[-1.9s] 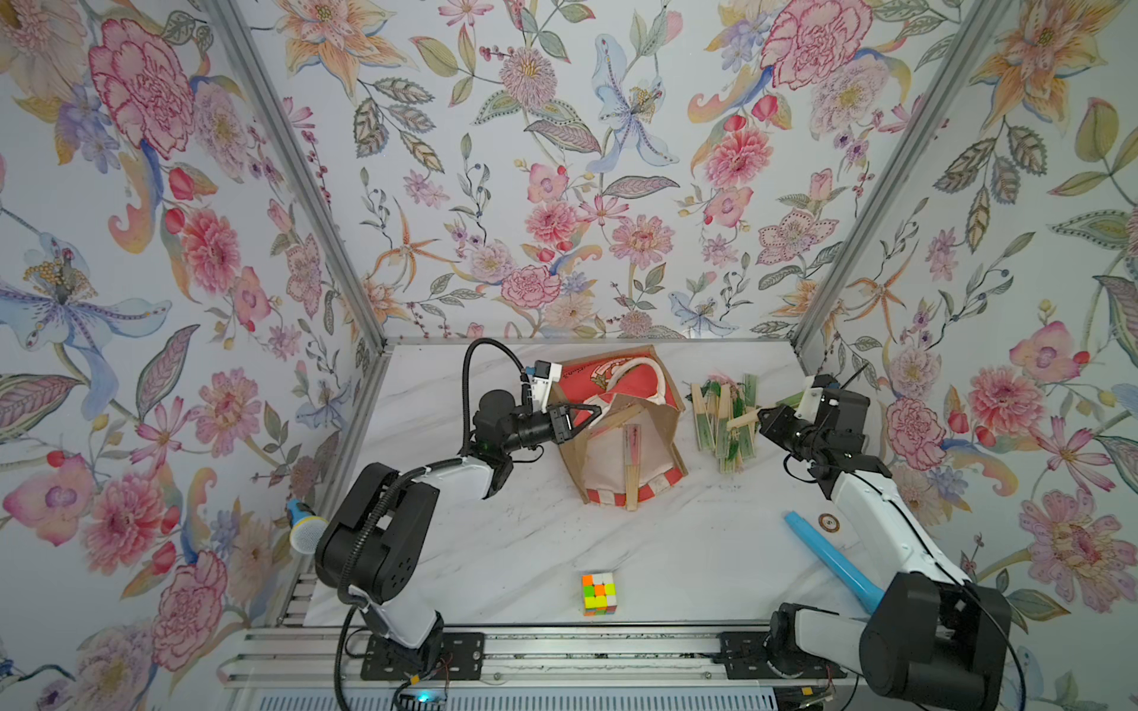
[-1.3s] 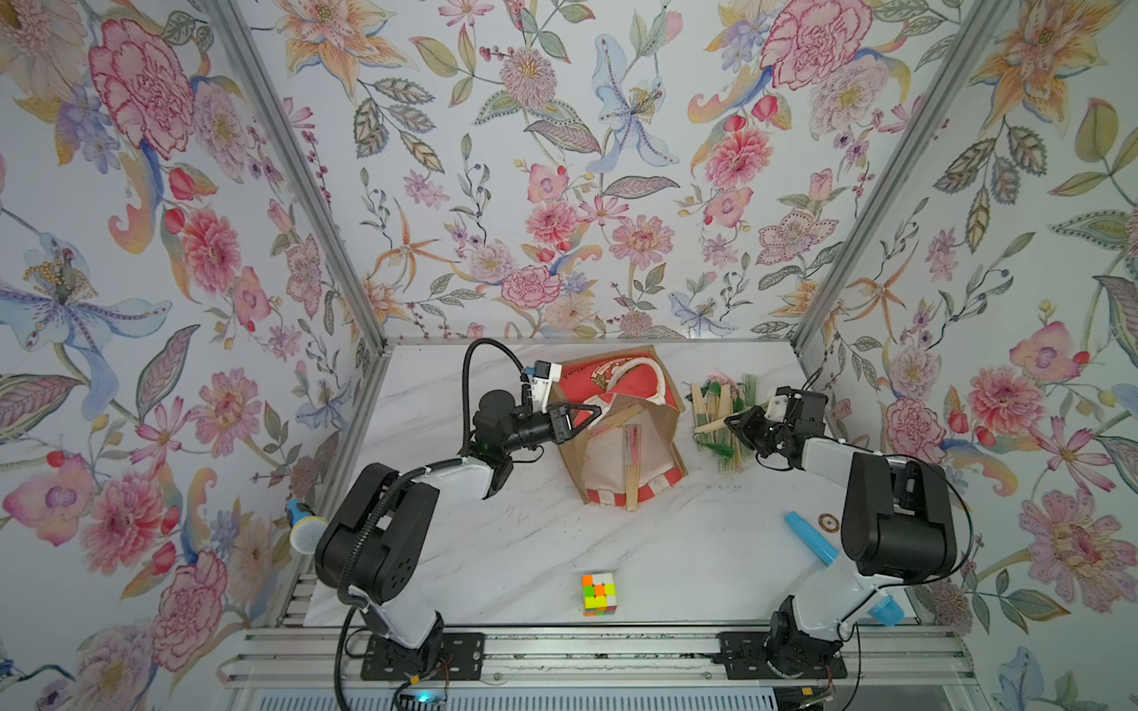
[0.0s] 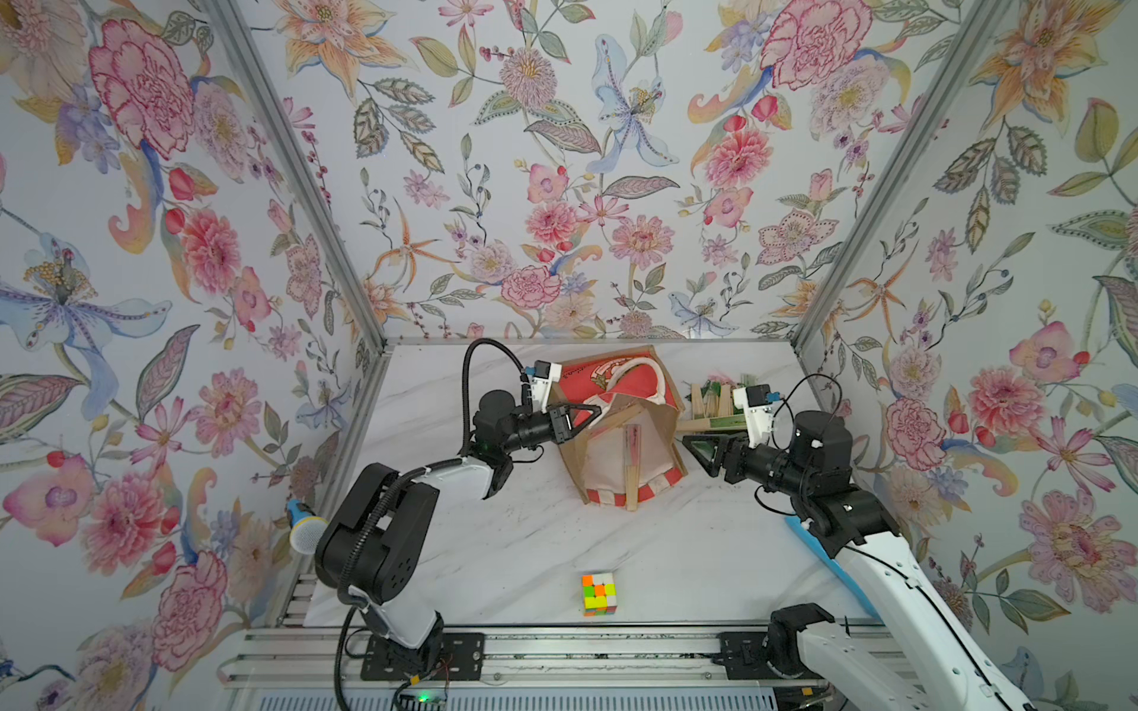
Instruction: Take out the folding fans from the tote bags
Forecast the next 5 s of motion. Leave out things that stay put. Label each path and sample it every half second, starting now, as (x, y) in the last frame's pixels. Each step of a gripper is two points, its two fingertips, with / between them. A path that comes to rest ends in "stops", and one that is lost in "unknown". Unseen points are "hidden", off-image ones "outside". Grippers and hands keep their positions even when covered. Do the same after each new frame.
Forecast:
pale pink folding fan: (631, 466) (631, 466) (631, 466) hidden hidden hidden (631, 460) (637, 455) (664, 467) (711, 419) (745, 373)
robot's right gripper: (684, 440)/(703, 435) (625, 483)/(652, 474) (620, 464)/(652, 464) (607, 474)/(639, 476) (611, 480)/(636, 482) (618, 480)/(635, 482) (629, 485)/(639, 485) (634, 477)/(642, 477) (662, 506)/(670, 505) (729, 476)/(736, 476) (741, 391)/(751, 394)

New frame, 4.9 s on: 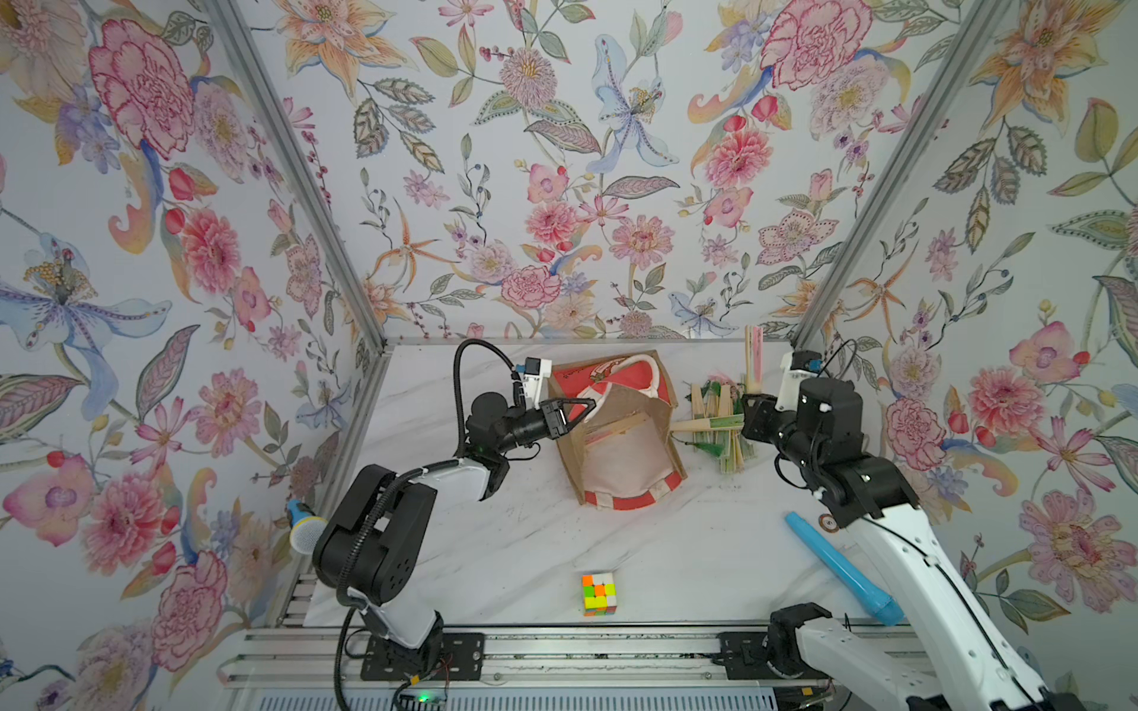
pale pink folding fan: (752, 368) (725, 393) (714, 417) stops
robot's right gripper: (745, 398)/(755, 401) (717, 407)/(726, 409) (716, 406)/(735, 410) (710, 396)/(732, 399) (649, 468)/(664, 459) (617, 490)/(637, 481) (599, 480)/(621, 472) (591, 469)/(612, 468) (592, 463)/(613, 454) (609, 455)/(625, 435) (622, 448)/(626, 424)

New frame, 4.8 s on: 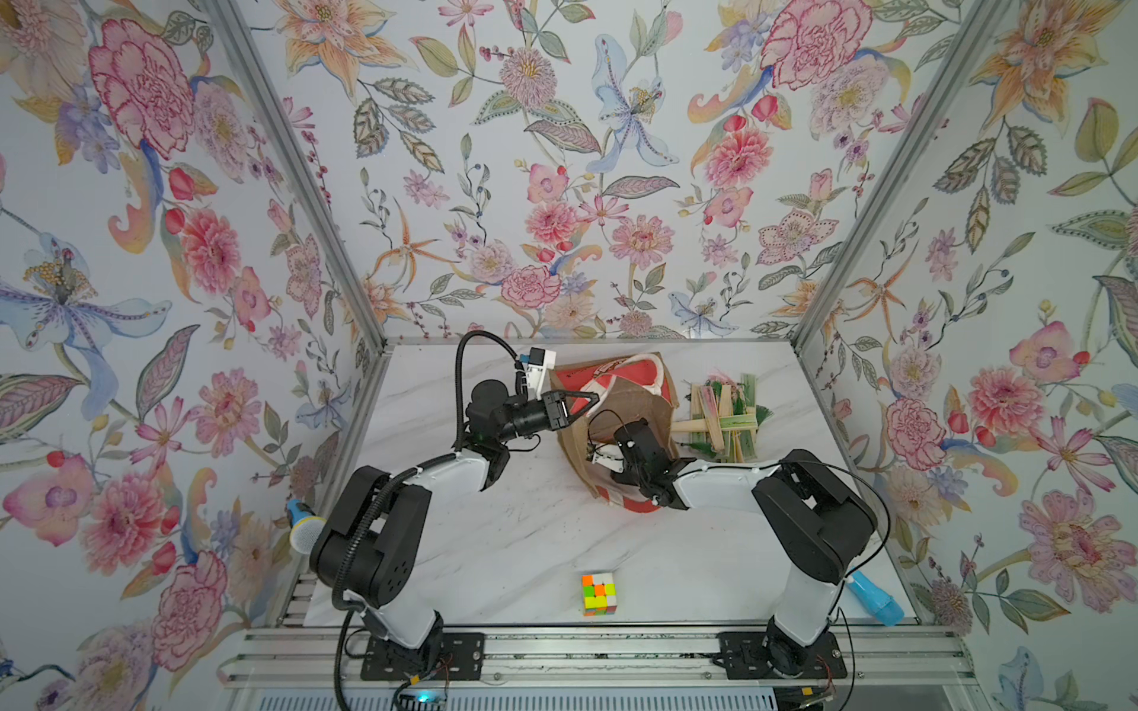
burlap tote bag with red trim: (615, 428) (615, 428) (613, 428) (612, 423) (612, 427) (610, 432) (608, 433) (607, 429) (601, 419) (598, 407) (598, 399)
pink folding fan: hidden hidden hidden hidden hidden hidden hidden hidden (614, 427) (630, 413) (669, 392)
robot's left gripper: (597, 398)/(598, 398) (595, 396)/(595, 396) (596, 394)/(596, 394) (597, 394)/(597, 394) (595, 394)/(595, 394) (591, 391)/(591, 391) (589, 390)/(589, 390) (585, 390)/(585, 389) (574, 378)/(575, 377) (561, 366)/(561, 366) (556, 362)/(556, 361)
robot's right gripper: (618, 458)/(624, 434) (622, 441)/(623, 417) (619, 443)/(619, 423) (615, 434)/(614, 430) (614, 439)/(614, 438) (612, 456)/(612, 456) (613, 457)/(613, 456) (615, 446)/(615, 445) (624, 441)/(624, 440) (642, 440)/(642, 439) (684, 422)/(685, 421)

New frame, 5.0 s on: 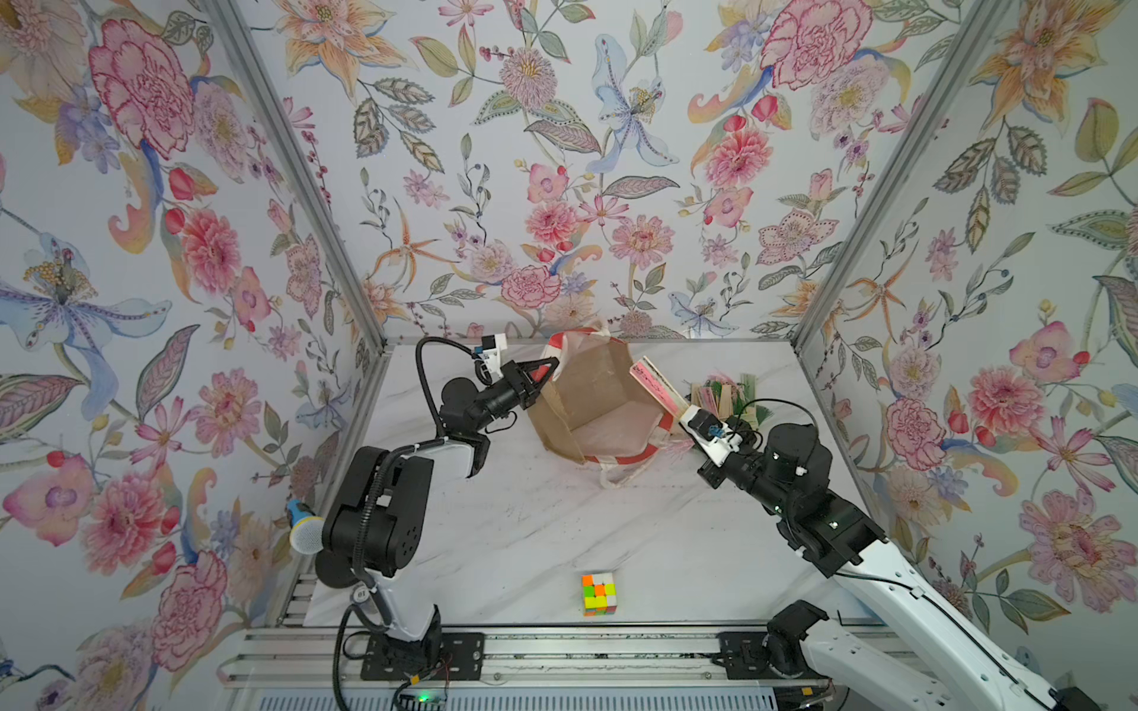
burlap tote bag with red trim: (599, 400) (583, 391) (569, 386) (558, 386) stops
pink folding fan: (665, 393) (727, 375) (733, 400) (727, 415) (724, 421) stops
robot's left gripper: (557, 361)/(557, 361) (533, 363)/(533, 363) (518, 363)/(518, 362) (509, 366)/(509, 366) (509, 372)/(508, 371) (510, 380)/(511, 357) (480, 366)/(503, 345) (444, 371)/(482, 356) (422, 391)/(468, 382) (412, 410)/(460, 402) (411, 413)/(459, 409)
robot's right gripper: (680, 424)/(681, 423) (732, 399)/(732, 398) (731, 409)/(732, 409) (725, 419)/(726, 419) (717, 415)/(733, 416) (724, 393)/(744, 394) (732, 395)/(754, 395) (737, 406)/(759, 406) (734, 430)/(756, 430) (734, 444)/(757, 443) (729, 437)/(752, 436)

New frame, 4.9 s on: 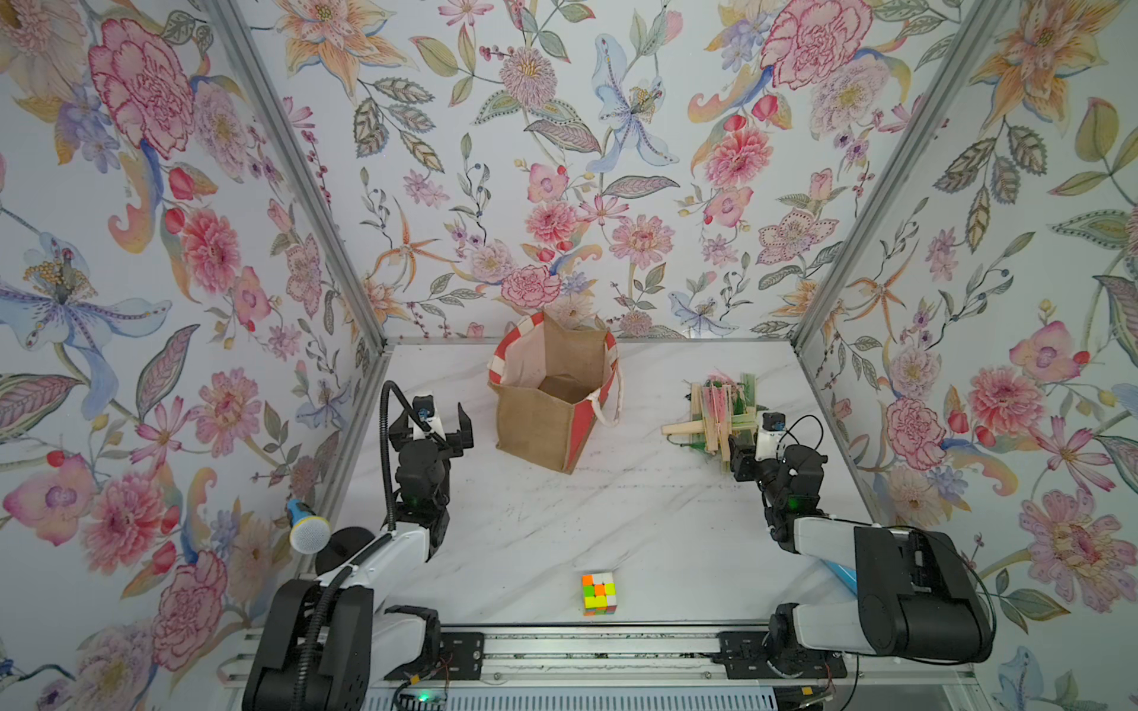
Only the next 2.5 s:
robot's left gripper: (410, 411)/(459, 406) (408, 435)/(454, 431) stops

